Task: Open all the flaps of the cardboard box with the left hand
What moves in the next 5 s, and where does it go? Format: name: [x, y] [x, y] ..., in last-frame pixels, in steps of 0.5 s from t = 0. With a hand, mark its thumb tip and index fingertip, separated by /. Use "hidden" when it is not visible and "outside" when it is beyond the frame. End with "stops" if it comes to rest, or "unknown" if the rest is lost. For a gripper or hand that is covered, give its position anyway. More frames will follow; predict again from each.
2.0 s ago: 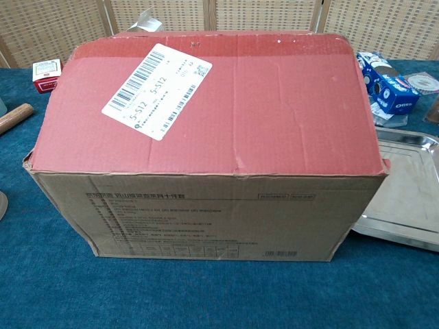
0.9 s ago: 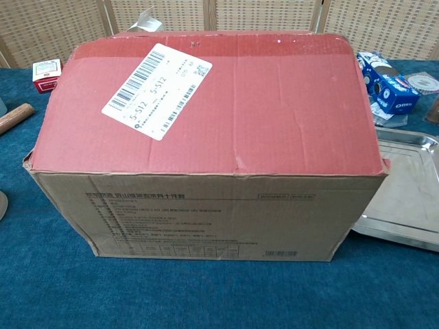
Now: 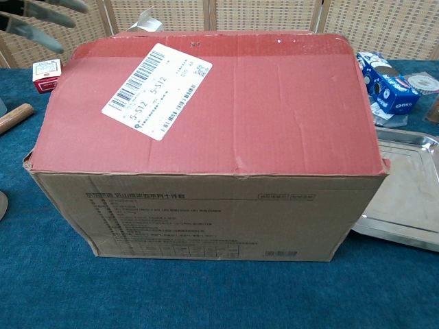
cardboard box with red flaps: [207, 143] [207, 143] [209, 136] [211, 123] [214, 119] [214, 181] [206, 192] stops
five-fingered robot hand: [0, 48]/[62, 51] [54, 8]/[84, 55] [62, 0]/[93, 47] [69, 0]/[106, 14] outside [17, 58]/[168, 11] [3, 72]/[118, 91] [61, 98]/[106, 91] [97, 104]/[122, 90] [103, 112]/[129, 96] [122, 108]/[134, 87]

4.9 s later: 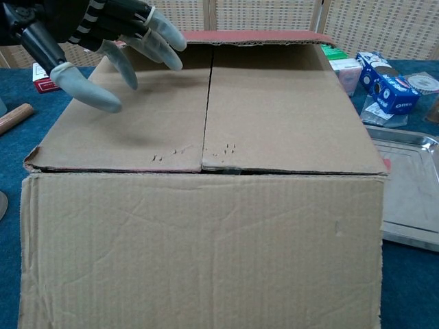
cardboard box with red flaps: [204, 191] [204, 191] [205, 179] [205, 179] [205, 179] [205, 183] [205, 185] [205, 185] [205, 185] [205, 185] [214, 185]
five-fingered robot hand: [120, 108]/[135, 88] [128, 107]/[132, 82] [112, 40]/[127, 14] outside outside [152, 14]/[178, 0] [151, 17]/[178, 0] [145, 47]/[191, 0] [172, 88]/[243, 5] [212, 105]/[290, 8] [248, 75]/[314, 3]

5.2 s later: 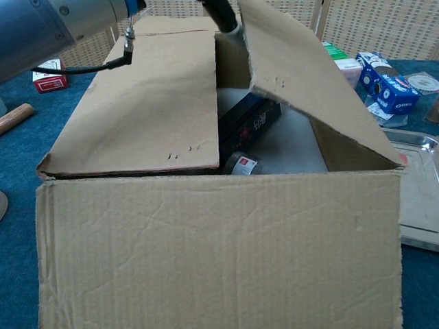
cardboard box with red flaps: [219, 185] [230, 175] [235, 173] [233, 173] [234, 173] [235, 174] [225, 184] stops
five-fingered robot hand: [264, 53]/[322, 0] outside outside [344, 10]/[391, 0] outside outside [406, 3]/[434, 0] [354, 13]/[398, 0] [250, 36]/[295, 0] [185, 94]/[204, 61] [219, 99]/[241, 66]

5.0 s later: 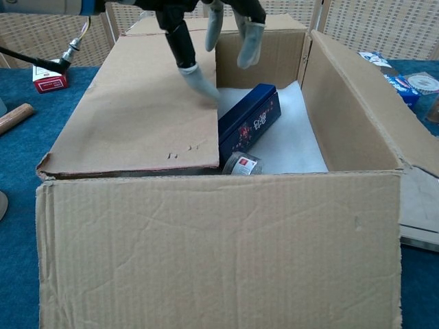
cardboard box with red flaps: [226, 183] [226, 183] [226, 183] [226, 183] [218, 183] [202, 182] [192, 177] [187, 171] [188, 173] [190, 177] [192, 178]
dark blue rectangular case: [243, 124] [243, 124] [243, 124] [243, 124] [239, 125] [231, 125] [227, 123] stops
small clear jar with label: [242, 168] [242, 168] [242, 168] [242, 168] [235, 169] [222, 169] [219, 167] stops
five-fingered robot hand: [219, 99]/[241, 66] [257, 104]/[276, 71] [273, 113]/[286, 84] [260, 131]/[270, 106] [230, 123]/[236, 101] [197, 92]/[204, 68] [148, 45]/[157, 22] [81, 12]/[89, 0] [23, 7]/[29, 0] [8, 19]/[3, 5] [17, 40]/[7, 14]

